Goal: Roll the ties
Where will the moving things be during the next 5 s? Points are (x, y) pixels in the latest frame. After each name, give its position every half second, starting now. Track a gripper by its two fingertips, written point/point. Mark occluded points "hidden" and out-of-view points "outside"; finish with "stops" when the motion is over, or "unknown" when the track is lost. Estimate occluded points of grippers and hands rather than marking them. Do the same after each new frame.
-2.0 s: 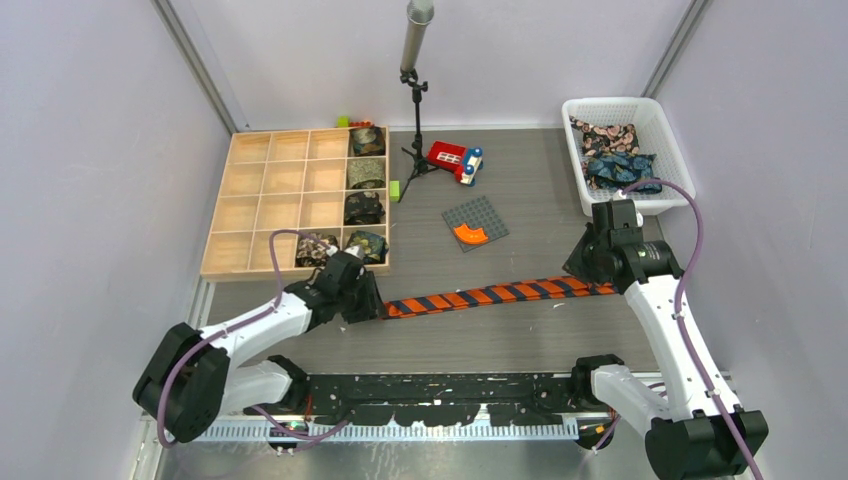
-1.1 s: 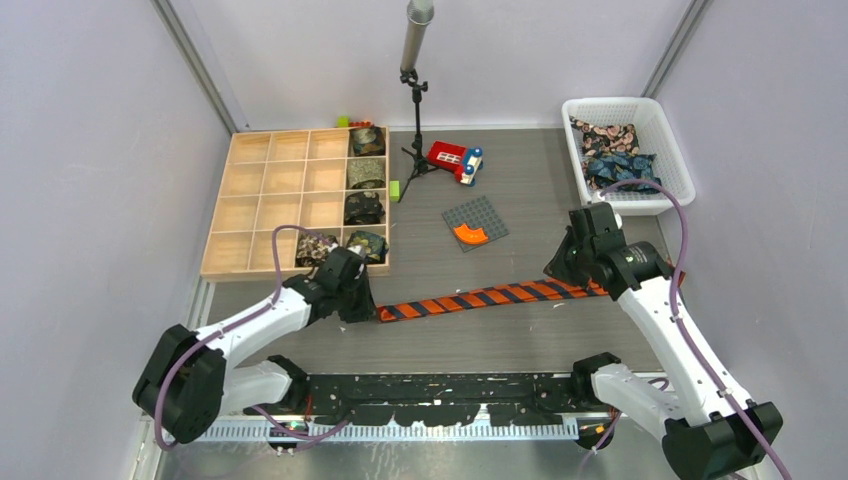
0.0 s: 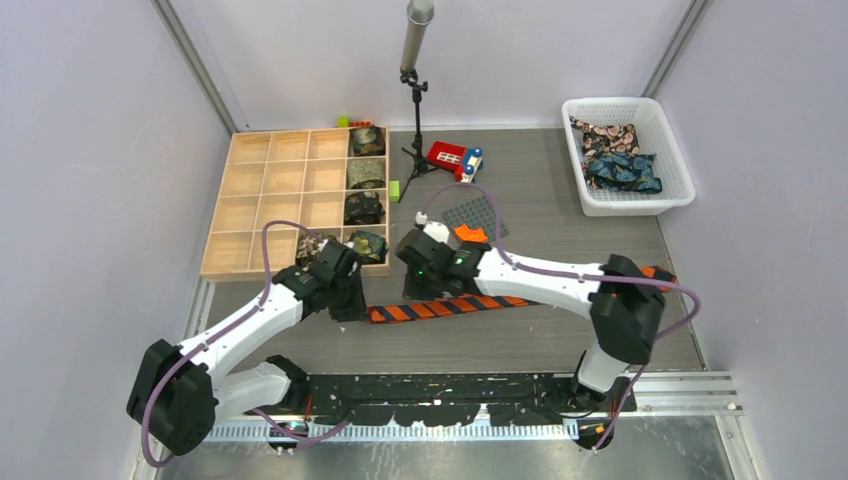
orange and navy striped tie: (526, 297) (524, 298) (522, 299) (520, 300) (518, 300) (511, 302) (503, 303) (499, 305) stops
robot's left gripper: (367, 317)/(368, 316) (362, 319)/(364, 319) (362, 315)/(363, 315) (362, 309)/(363, 309) (360, 311)/(361, 311) (357, 309)/(358, 309) (350, 309)/(352, 309) (346, 312)/(347, 312) (345, 315)/(346, 314) (354, 316)/(356, 316) (367, 312)/(371, 312)
robot's right gripper: (406, 294)/(406, 294) (375, 304)/(375, 304) (382, 314)/(382, 314) (385, 314)/(385, 314) (383, 311)/(384, 311) (371, 315)/(371, 315) (355, 313)/(356, 313) (353, 315)/(353, 315) (356, 319)/(356, 319) (391, 284)/(391, 284) (403, 295)/(403, 295)

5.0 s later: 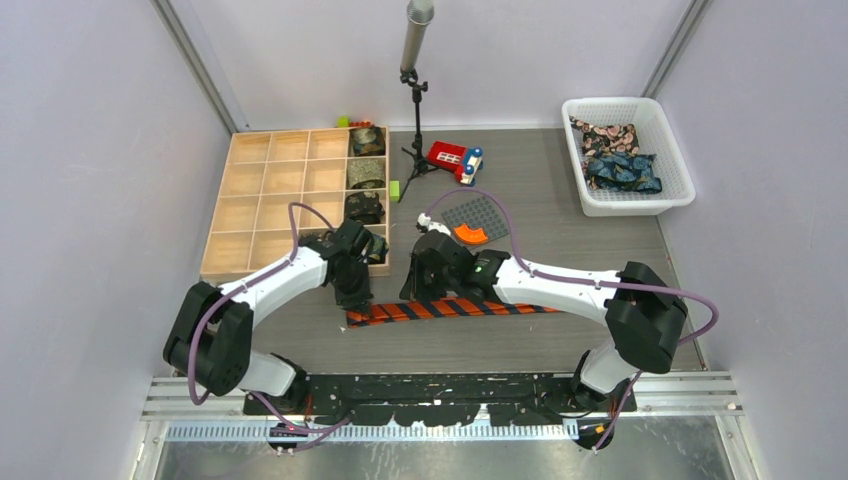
robot's left gripper: (367, 312)/(370, 312) (369, 305)/(381, 303) (362, 304)/(367, 303) (342, 306)/(349, 303) (342, 311)/(347, 310) (347, 314)/(351, 313) (345, 311)/(349, 310) (345, 294)/(348, 294) (350, 299)/(352, 299) (351, 305)/(352, 305) (351, 309)/(352, 309)
robot's right gripper: (403, 295)/(403, 295) (400, 297)/(400, 297) (381, 299)/(386, 299) (365, 304)/(375, 304) (371, 308)/(374, 308) (375, 310)/(380, 309) (366, 310)/(373, 310) (355, 331)/(361, 330) (352, 331)/(356, 331) stops

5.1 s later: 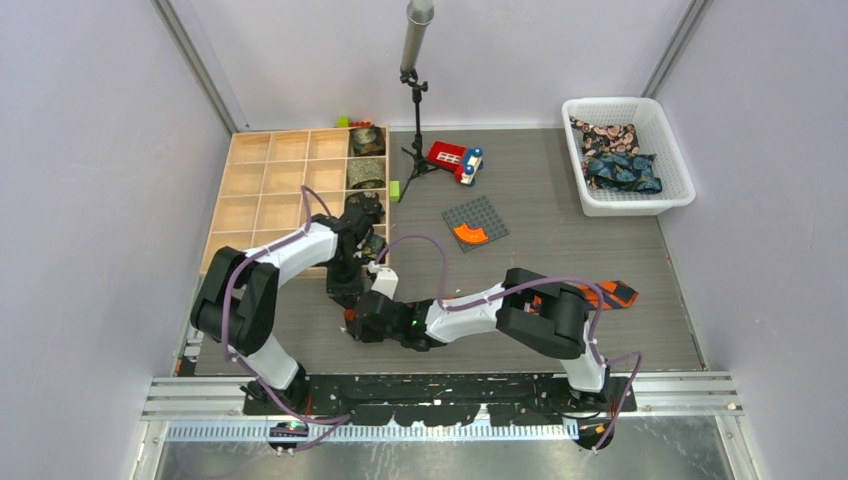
robot's left gripper: (349, 308)/(351, 308) (329, 286)/(344, 285) (317, 299)/(334, 294) (315, 303)/(331, 296) (323, 304)/(338, 297) (336, 306)/(348, 300) (339, 312)/(352, 307) (348, 319)/(358, 315) stops
robot's right gripper: (350, 328)/(354, 328) (342, 331)/(349, 329) (353, 305)/(358, 304) (360, 308)/(363, 307) (366, 304)/(368, 304) (368, 307)/(373, 306) (373, 310)/(377, 309) (375, 313)/(379, 312) (372, 310)/(377, 309) (366, 309)/(373, 307) (359, 304)/(363, 303)

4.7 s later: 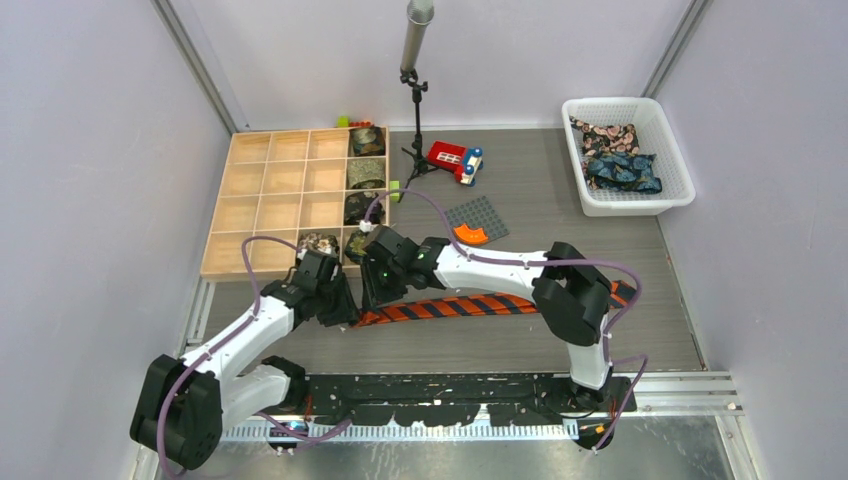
robot's left gripper: (350, 318)/(359, 315) (350, 318)/(359, 315) (336, 318)/(357, 309) (340, 323)/(353, 316) (351, 317)/(353, 316) (347, 316)/(348, 315) (341, 311)/(342, 310) (339, 308)/(340, 308) (344, 300)/(345, 300) (350, 305)/(351, 304) (360, 306)/(361, 305)
robot's right gripper: (365, 305)/(373, 303) (366, 313)/(368, 313) (368, 316)/(370, 315) (369, 316)/(370, 315) (369, 315)/(370, 315) (370, 314)/(374, 313) (372, 315)/(375, 314) (362, 318)/(366, 317) (352, 317)/(355, 316) (353, 319)/(356, 319) (361, 319)/(364, 319)

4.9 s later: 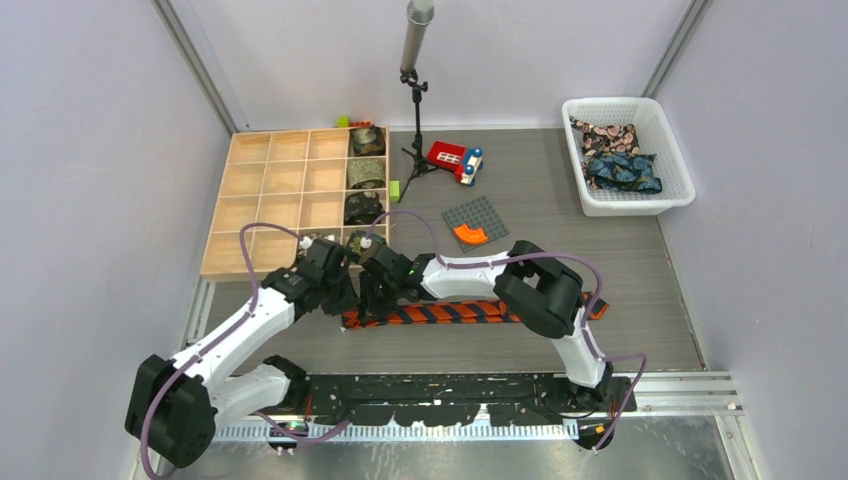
robot's left gripper: (359, 306)/(360, 305) (368, 313)/(369, 313) (369, 313)/(381, 309) (378, 312)/(379, 311) (376, 314)/(377, 314) (377, 313)/(378, 312) (362, 301)/(363, 301) (351, 314)/(352, 314) (354, 316)/(355, 316) stops
robot's right gripper: (359, 320)/(362, 320) (380, 304)/(383, 304) (390, 303)/(393, 302) (379, 306)/(388, 305) (379, 312)/(387, 312) (379, 318)/(385, 318) (377, 318)/(382, 318) (378, 318)/(382, 318) (373, 316)/(383, 315) (369, 319)/(380, 318) (364, 318)/(377, 317)

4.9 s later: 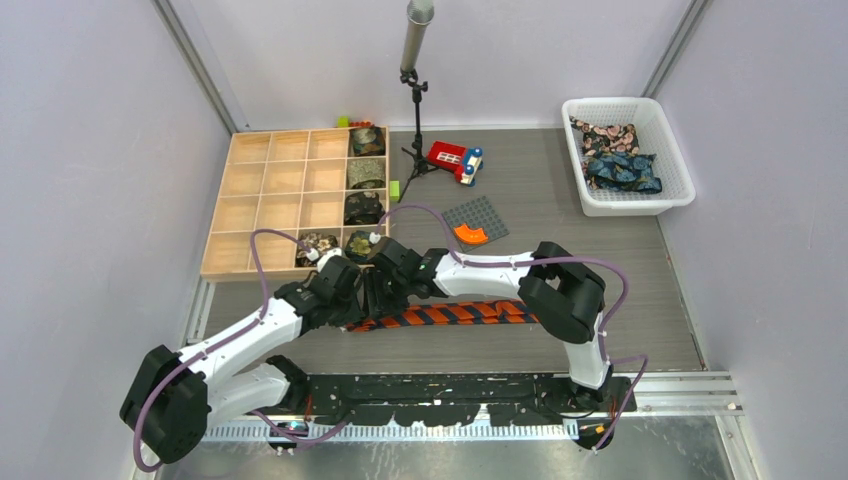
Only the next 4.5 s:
robot's left gripper: (359, 315)/(360, 315) (359, 315)/(360, 315) (342, 316)/(359, 310) (336, 324)/(350, 319) (340, 326)/(353, 321) (347, 324)/(364, 318) (353, 322)/(368, 318) (356, 323)/(367, 320) stops
robot's right gripper: (363, 318)/(377, 317) (372, 323)/(381, 322) (373, 323)/(381, 322) (374, 320)/(382, 318) (375, 321)/(382, 319) (380, 320)/(387, 318) (385, 318)/(391, 317) (385, 318)/(391, 317) (386, 317)/(396, 315) (386, 302)/(398, 299)

